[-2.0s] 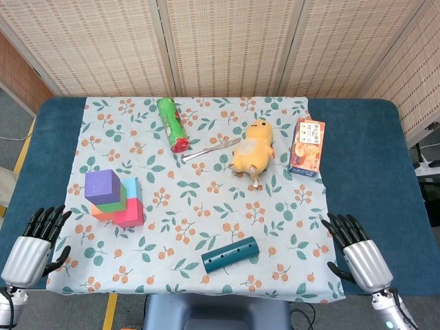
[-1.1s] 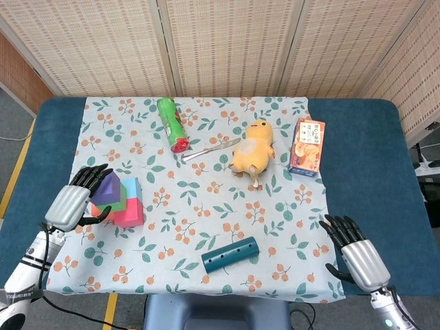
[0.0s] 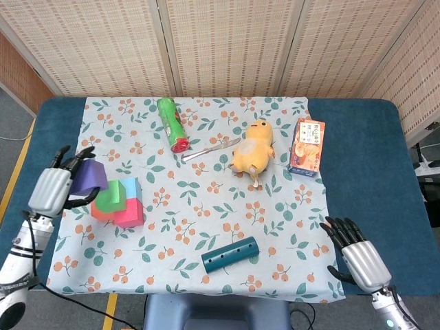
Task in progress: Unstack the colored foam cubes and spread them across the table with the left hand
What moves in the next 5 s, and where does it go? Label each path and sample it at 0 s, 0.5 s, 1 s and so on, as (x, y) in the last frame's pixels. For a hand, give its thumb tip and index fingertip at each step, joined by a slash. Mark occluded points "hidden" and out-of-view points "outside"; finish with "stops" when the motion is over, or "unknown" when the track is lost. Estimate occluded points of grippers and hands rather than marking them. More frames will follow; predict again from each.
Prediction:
purple foam cube: (88, 177) (79, 233) (87, 249) (96, 251) stops
green foam cube: (111, 196) (111, 196) (111, 196) (111, 196) (111, 196) (111, 196) (112, 197) (140, 193) (182, 195) (195, 190) (196, 190)
left robot hand: (98, 188)/(95, 155) (89, 244)/(92, 212) (96, 258)/(102, 222) (92, 263)/(100, 225) (97, 236)/(100, 197) (116, 211)/(119, 172) (121, 209)/(123, 171) (148, 204)/(153, 168) (187, 207)/(198, 173) (181, 202)/(191, 167) (123, 202)/(128, 163)
right robot hand: (328, 267)/(320, 223) (325, 271)/(316, 228) (324, 269)/(316, 226) (324, 270)/(315, 227) (323, 271)/(314, 228) (324, 270)/(316, 227) (324, 270)/(317, 226) (323, 271)/(315, 228) (321, 272)/(312, 230) (321, 272)/(311, 230) (316, 280)/(304, 238)

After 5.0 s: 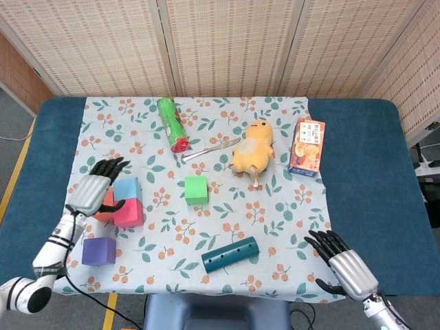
orange foam cube: (104, 206) (104, 206) (104, 206) (103, 203) (94, 181) (116, 153) (133, 142) (133, 146) stops
left robot hand: (124, 201)/(130, 162) (102, 216)/(105, 179) (103, 219)/(106, 184) (105, 215)/(107, 185) (96, 193)/(93, 163) (118, 164)/(116, 136) (130, 157)/(128, 125) (125, 185)/(129, 152) (86, 219)/(90, 185) (91, 231)/(98, 204) (103, 233)/(112, 209)
right robot hand: (316, 280)/(305, 238) (313, 285)/(300, 243) (313, 285)/(300, 243) (313, 284)/(300, 243) (313, 284)/(300, 243) (313, 284)/(300, 243) (312, 286)/(298, 245) (309, 295)/(293, 254) (309, 304)/(291, 262) stops

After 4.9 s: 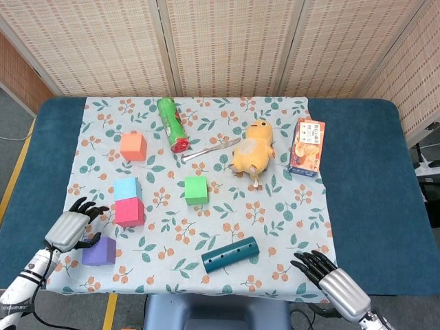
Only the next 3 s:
pink foam cube: (130, 212) (140, 210) (152, 208) (151, 208) (151, 208) (163, 208) (170, 203)
left robot hand: (100, 233)/(109, 208) (116, 235)/(126, 213) (138, 243)/(151, 224) (153, 250)/(169, 230) (122, 233)/(133, 210) (145, 234)/(160, 207) (158, 247)/(176, 219)

